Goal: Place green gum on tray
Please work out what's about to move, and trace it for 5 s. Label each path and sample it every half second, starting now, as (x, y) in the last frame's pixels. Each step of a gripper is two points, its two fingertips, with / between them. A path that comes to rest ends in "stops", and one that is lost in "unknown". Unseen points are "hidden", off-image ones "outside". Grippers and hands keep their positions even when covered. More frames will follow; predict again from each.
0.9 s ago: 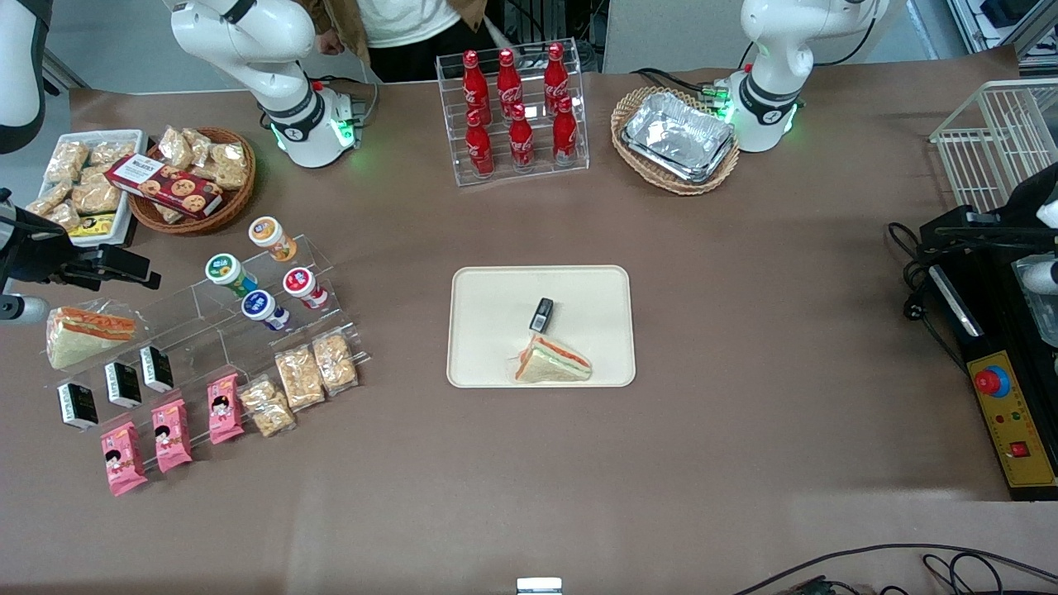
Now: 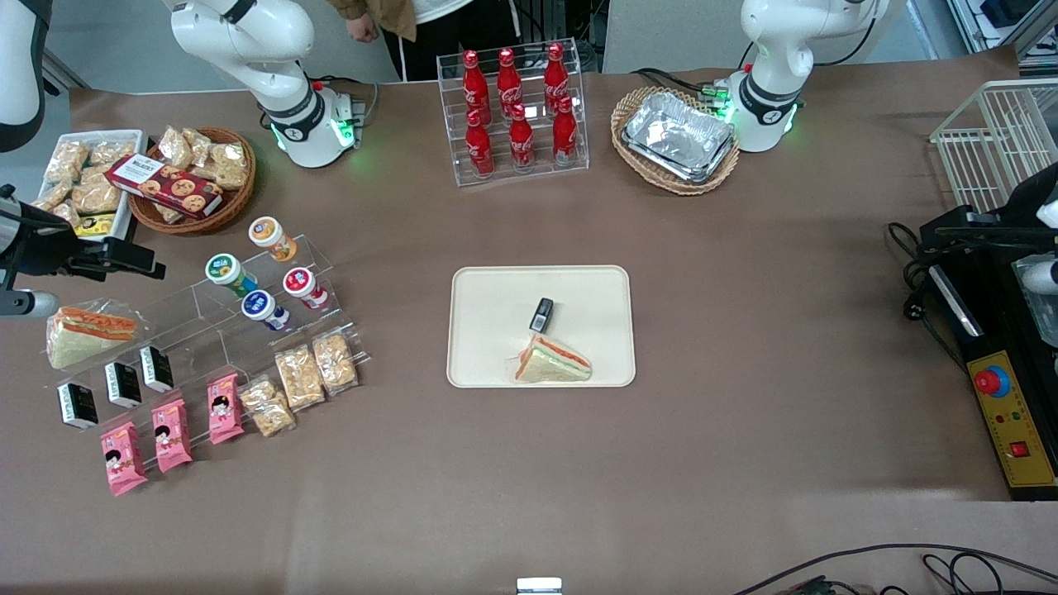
green gum bottle: (230, 274) (230, 274) (230, 274) (230, 274) (230, 274) (230, 274) (229, 275) (211, 279) (171, 267) (204, 247) (288, 256)
gripper: (110, 276)/(162, 273) (128, 253)/(179, 250) (163, 254)/(210, 253) (187, 265)/(232, 265) (199, 268)/(243, 267) (210, 272)/(250, 271) (219, 273)/(246, 273) (197, 274)/(226, 272) (147, 261)/(180, 258) (169, 235)/(205, 233) (303, 229)/(338, 232)

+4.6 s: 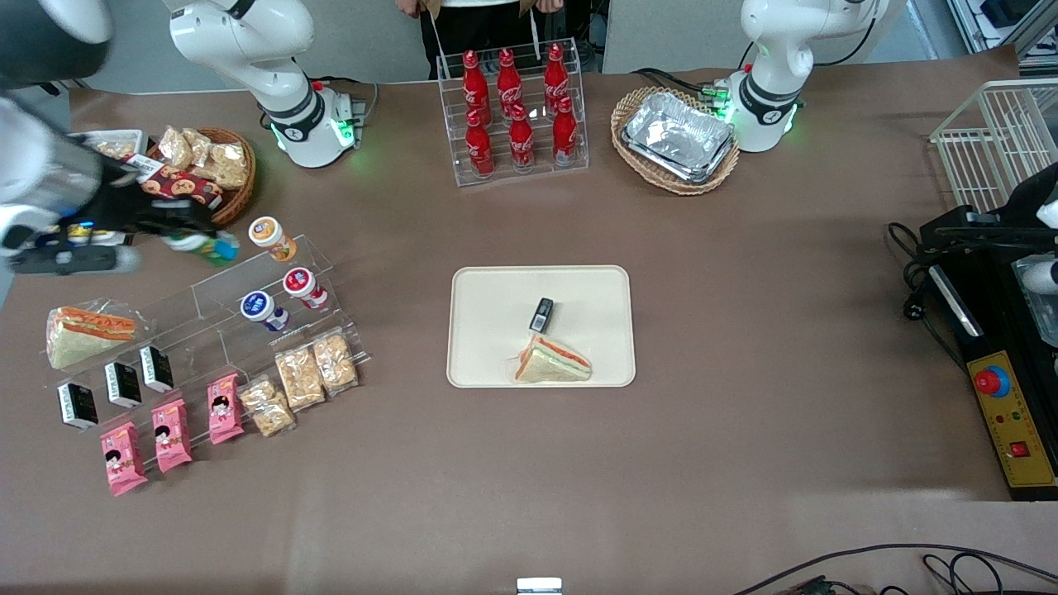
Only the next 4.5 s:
green gum bottle: (208, 245) (297, 258) (385, 271) (458, 284) (478, 297) stops
gripper: (182, 233)/(218, 231) (316, 231)/(351, 235) (396, 260)/(427, 263) (442, 270)/(470, 273) (462, 286)/(487, 289) (466, 289)/(492, 292) (467, 292)/(492, 295) (444, 293)/(485, 300) (324, 302)/(368, 305) (235, 286)/(283, 290)

